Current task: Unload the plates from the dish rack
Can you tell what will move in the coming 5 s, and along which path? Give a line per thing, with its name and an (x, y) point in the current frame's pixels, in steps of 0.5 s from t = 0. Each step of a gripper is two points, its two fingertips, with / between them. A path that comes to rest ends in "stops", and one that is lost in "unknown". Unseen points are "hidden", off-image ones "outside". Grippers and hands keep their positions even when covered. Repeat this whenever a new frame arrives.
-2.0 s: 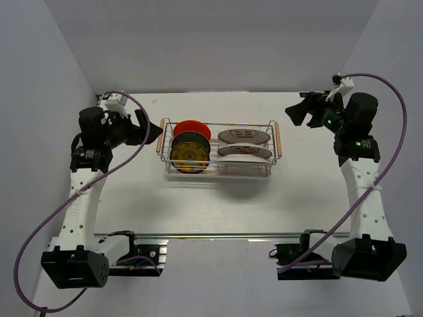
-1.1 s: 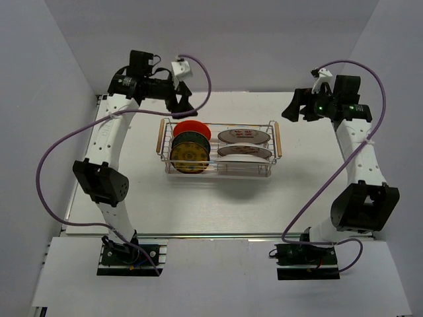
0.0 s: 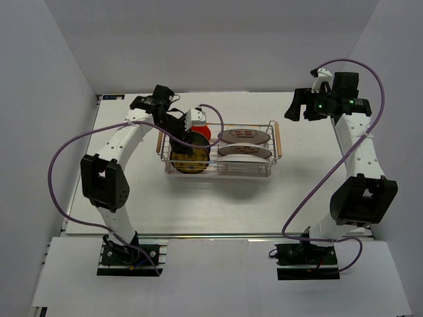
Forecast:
yellow patterned plate: (190, 158) (190, 158) (190, 158) (190, 149) (191, 132) (164, 95) (130, 119) (130, 141) (132, 150) (133, 158) (133, 158)
robot's left gripper: (193, 139)/(194, 154) (192, 141)/(193, 151) (191, 145)/(191, 148) (190, 142)/(191, 144) (187, 127)/(187, 128) (157, 85)/(158, 85) (111, 121)/(112, 120) (117, 147)/(118, 146) (120, 160)/(122, 157) (116, 173)/(125, 158) (112, 125)/(126, 112)
robot's right gripper: (285, 115)/(303, 114) (285, 115)/(303, 114) (285, 116)/(303, 114) (285, 116)/(303, 115) (285, 116)/(303, 114) (288, 112)/(307, 112) (290, 111)/(309, 113) (292, 113)/(312, 116) (292, 116)/(311, 118) (290, 126)/(309, 128) (289, 123)/(309, 124)

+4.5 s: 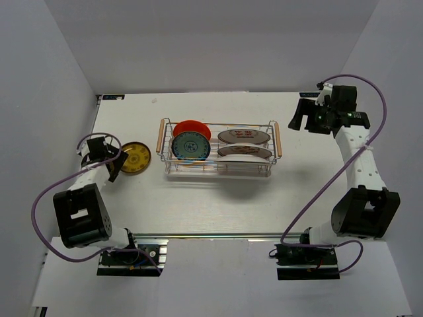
blue-green patterned plate: (191, 146) (191, 146) (191, 146) (191, 146) (191, 146) (191, 146) (189, 143) (175, 119) (160, 95) (130, 95) (125, 137)
robot's left gripper: (116, 173)/(125, 158) (112, 125)/(126, 112) (175, 77)/(189, 88) (191, 114)/(198, 130) (190, 126)/(195, 139) (190, 128)/(193, 136) (190, 132)/(191, 134) (188, 122)/(189, 123) (172, 89)/(173, 89) (116, 104)/(116, 103) (113, 145)/(114, 145)
robot's right gripper: (290, 126)/(309, 128) (289, 123)/(309, 124) (287, 120)/(306, 118) (287, 123)/(306, 122) (290, 124)/(308, 123) (290, 123)/(309, 122) (290, 123)/(309, 122) (292, 119)/(312, 118) (295, 115)/(316, 113) stops

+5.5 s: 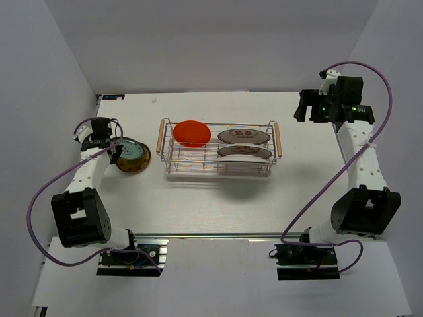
blue-green patterned plate: (128, 149) (130, 153) (132, 157) stops
orange plate: (192, 133) (192, 133) (192, 133) (192, 133) (192, 133) (192, 133) (192, 133) (192, 132) (192, 122) (168, 108) (126, 121)
robot's left gripper: (115, 156)/(116, 156) (117, 160)/(118, 159) (112, 173)/(123, 156) (119, 113)/(136, 102) (180, 94)/(194, 106) (192, 112)/(199, 129) (193, 122)/(196, 131) (192, 122)/(194, 125) (189, 108)/(190, 109) (151, 86)/(153, 86) (106, 135)/(107, 134)
robot's right gripper: (295, 115)/(316, 115) (296, 115)/(317, 115) (296, 115)/(317, 115) (296, 115)/(317, 115) (293, 121)/(313, 122) (293, 125)/(313, 126) (292, 127)/(312, 129) (292, 127)/(312, 129) (293, 123)/(313, 125) (292, 119)/(312, 120) (291, 118)/(310, 120)

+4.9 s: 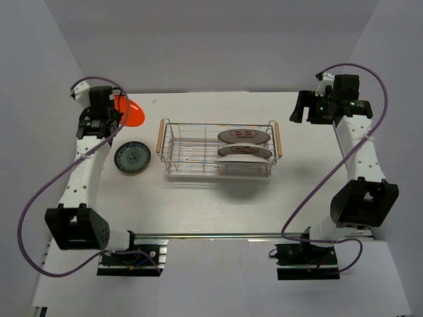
orange plate: (126, 111) (127, 151) (129, 161) (131, 158) stops
white plate with green and red rim: (243, 160) (243, 160) (243, 160) (243, 160) (243, 160) (243, 160) (243, 160) (243, 160) (243, 160) (241, 159) (231, 153)
robot's left gripper: (110, 116)/(111, 115) (112, 157)/(113, 156) (115, 169)/(117, 165) (114, 170)/(120, 158) (118, 141)/(132, 127) (125, 135)/(142, 126) (125, 147)/(143, 139) (123, 149)/(142, 140) (121, 150)/(140, 141) stops
robot's right gripper: (291, 118)/(310, 120) (291, 118)/(310, 119) (290, 117)/(310, 119) (289, 122)/(308, 125) (286, 113)/(306, 108) (239, 141)/(242, 117) (235, 172)/(230, 149) (237, 166)/(235, 153) (237, 156)/(237, 152) (238, 148)/(238, 147) (232, 134)/(232, 133)

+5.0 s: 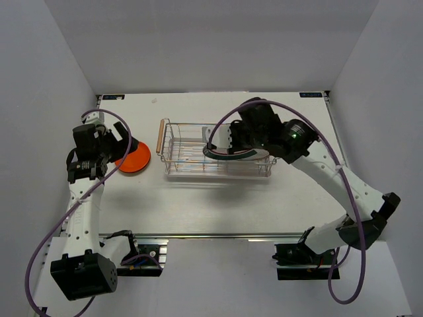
white plate with green and red rim: (231, 153) (239, 94) (305, 90) (315, 124) (309, 145) (307, 153) stops
robot's left gripper: (118, 150)/(137, 141) (114, 145)/(134, 136) (118, 144)/(137, 135) (120, 142)/(139, 133) (123, 144)/(141, 135) (127, 145)/(144, 136) stops
robot's right gripper: (232, 134)/(232, 133) (240, 84)/(241, 83) (335, 84)/(336, 84) (324, 138)/(325, 139) (324, 154)/(324, 155) (321, 155)/(325, 165) (332, 136)/(342, 153) (310, 86)/(332, 86) (244, 120)/(253, 98) (236, 152)/(236, 130) (242, 152)/(242, 140)

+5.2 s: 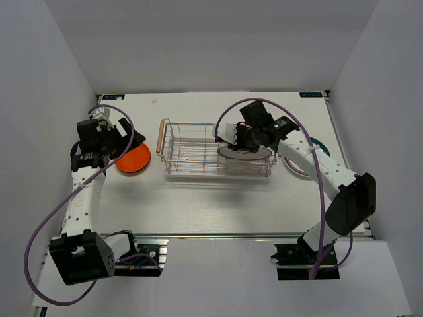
white plate with red characters: (245, 152) (246, 148) (240, 124) (264, 89) (318, 94) (322, 131) (315, 146) (312, 153) (309, 155) stops
robot's left gripper: (127, 146)/(144, 137) (127, 147)/(144, 138) (127, 149)/(144, 140) (125, 145)/(143, 136) (124, 138)/(141, 130) (126, 139)/(143, 131) (127, 141)/(144, 133) stops
robot's right gripper: (242, 147)/(242, 140) (243, 138)/(243, 136) (239, 118)/(240, 117) (271, 53)/(273, 53) (337, 104)/(338, 105) (334, 142)/(335, 143) (330, 149)/(331, 150) (325, 154)/(329, 158) (316, 155)/(329, 170) (326, 157)/(342, 170) (307, 104)/(328, 103)

